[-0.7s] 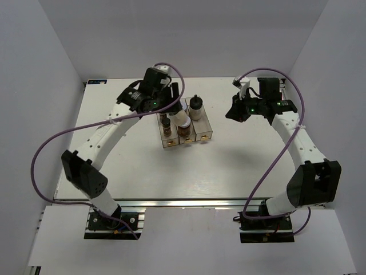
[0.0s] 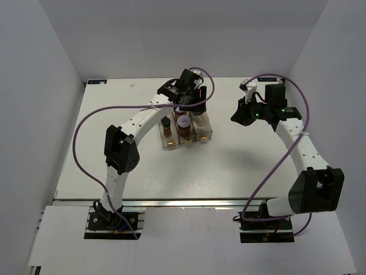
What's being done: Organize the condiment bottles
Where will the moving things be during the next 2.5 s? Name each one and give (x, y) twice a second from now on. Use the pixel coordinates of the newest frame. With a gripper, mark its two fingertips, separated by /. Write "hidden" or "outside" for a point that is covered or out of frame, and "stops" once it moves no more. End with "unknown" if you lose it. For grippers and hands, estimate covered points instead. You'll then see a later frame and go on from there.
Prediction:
robot's left gripper: (192, 109)/(205, 110) (194, 113)/(207, 115) (194, 118)/(206, 121) (193, 118)/(207, 122) (194, 108)/(211, 111) (171, 95)/(191, 98)
robot's right gripper: (231, 118)/(232, 118) (232, 118)/(232, 118) (232, 120)/(233, 119) (231, 121)/(234, 119) (228, 124)/(239, 117) (234, 121)/(249, 115)

